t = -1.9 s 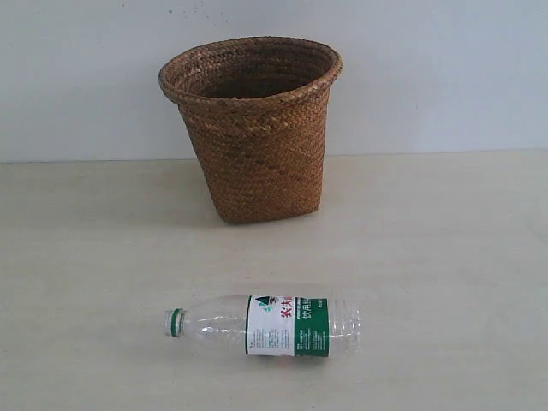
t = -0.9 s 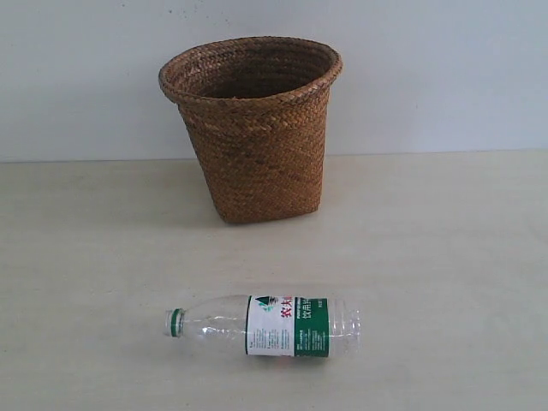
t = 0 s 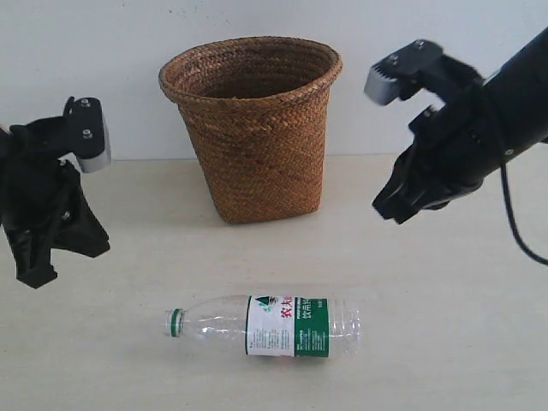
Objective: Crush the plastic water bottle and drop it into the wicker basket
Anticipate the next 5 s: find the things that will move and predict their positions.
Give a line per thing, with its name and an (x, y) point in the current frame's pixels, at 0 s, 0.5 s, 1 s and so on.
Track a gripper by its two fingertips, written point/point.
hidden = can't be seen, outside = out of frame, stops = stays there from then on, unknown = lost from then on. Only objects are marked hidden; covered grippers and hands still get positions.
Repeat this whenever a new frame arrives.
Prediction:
clear plastic water bottle: (264, 325) (264, 325) (282, 329) (289, 328) (291, 326) (292, 330) (289, 329) (287, 332) stops
robot's left gripper: (105, 247)/(105, 250) (171, 283)/(150, 334) (198, 316)/(176, 372) (210, 316)/(195, 372) (213, 327)/(209, 355) (212, 323)/(208, 351) (211, 322)/(206, 350) (211, 320)/(207, 349) (211, 321)/(207, 349) (211, 323)/(206, 351) (210, 326)/(205, 354)
robot's right gripper: (377, 211)/(377, 211) (347, 267)/(347, 266) (339, 261)/(339, 261) (338, 276)/(338, 275) (338, 288)/(339, 288) (321, 312)/(322, 312) (326, 339)/(326, 339) (324, 347)/(324, 347) (326, 350)/(326, 350) (327, 313)/(327, 313) (273, 312)/(273, 312)

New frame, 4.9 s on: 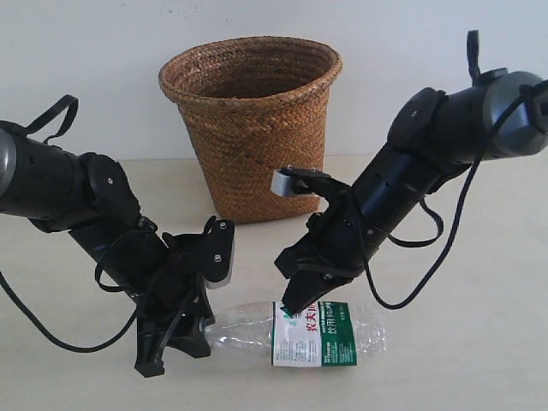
clear plastic water bottle: (289, 334) (286, 337) (283, 340) (284, 339) (290, 334) (293, 286) (297, 169) (281, 79) (261, 84) hidden hidden
robot's left gripper: (210, 326)/(205, 354) (208, 328)/(202, 356) (205, 329)/(199, 357) (207, 328)/(201, 356) (209, 328)/(205, 356) (210, 307)/(204, 336) (205, 206)/(202, 238) (186, 9)/(203, 47) (177, 27)/(197, 65) (128, 83)/(131, 86) (26, 132)/(30, 134)
robot's right gripper: (284, 308)/(284, 307) (266, 333)/(266, 333) (260, 340)/(260, 340) (271, 340)/(271, 340) (283, 282)/(283, 282) (397, 212)/(397, 212) (425, 218)/(425, 218) (425, 211)/(425, 211) (424, 204)/(424, 204) (461, 187)/(461, 187) outside

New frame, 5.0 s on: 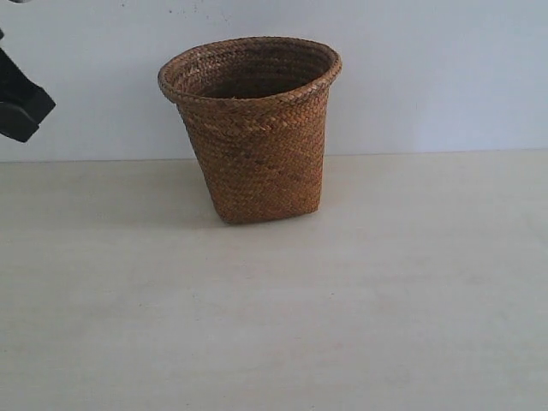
robot's left gripper: (26, 132)/(30, 134) outside outside outside outside outside outside outside outside outside outside

